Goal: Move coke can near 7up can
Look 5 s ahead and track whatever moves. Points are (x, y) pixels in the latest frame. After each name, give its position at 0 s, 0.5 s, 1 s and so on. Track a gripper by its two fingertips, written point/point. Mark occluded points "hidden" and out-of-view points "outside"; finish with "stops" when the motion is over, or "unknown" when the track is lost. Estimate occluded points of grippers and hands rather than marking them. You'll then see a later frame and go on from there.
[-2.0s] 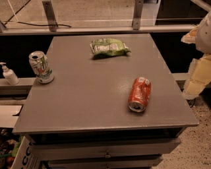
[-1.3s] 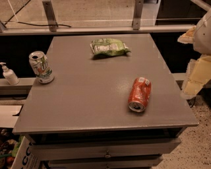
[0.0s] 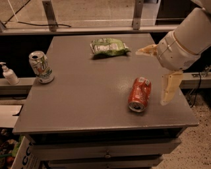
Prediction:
red coke can: (140, 94) (140, 94) (140, 94) (140, 94) (140, 94) (140, 94) (140, 94) (140, 95) (141, 96) (135, 94) (120, 88)
robot gripper: (136, 53)/(163, 104) (130, 58)/(161, 108) (124, 59)/(159, 106) (119, 61)/(158, 102) (115, 64)/(160, 97) (114, 67)/(163, 93) (119, 68)/(167, 91) (123, 76)/(165, 95) (130, 87)/(153, 98) (125, 86)/(146, 96) (114, 80)/(133, 92)

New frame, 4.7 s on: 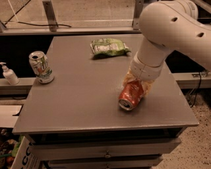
red coke can: (133, 93) (114, 86) (96, 78) (83, 72) (82, 71) (76, 68) (71, 65) (68, 66) (67, 68) (67, 69) (67, 70)
robot gripper: (124, 85)/(144, 96) (109, 77)/(127, 90) (94, 68)/(109, 84) (84, 62)/(97, 79) (82, 61)/(96, 78) (78, 59)/(90, 75) (74, 57)/(84, 72) (69, 58)/(80, 73) (68, 60)/(78, 74) (65, 57)/(80, 78) (63, 53)/(82, 82)

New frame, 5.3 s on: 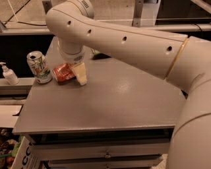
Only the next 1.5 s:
robot gripper: (61, 51)/(83, 84) (67, 43)/(90, 80) (82, 32)/(103, 73) (105, 26)/(118, 70)

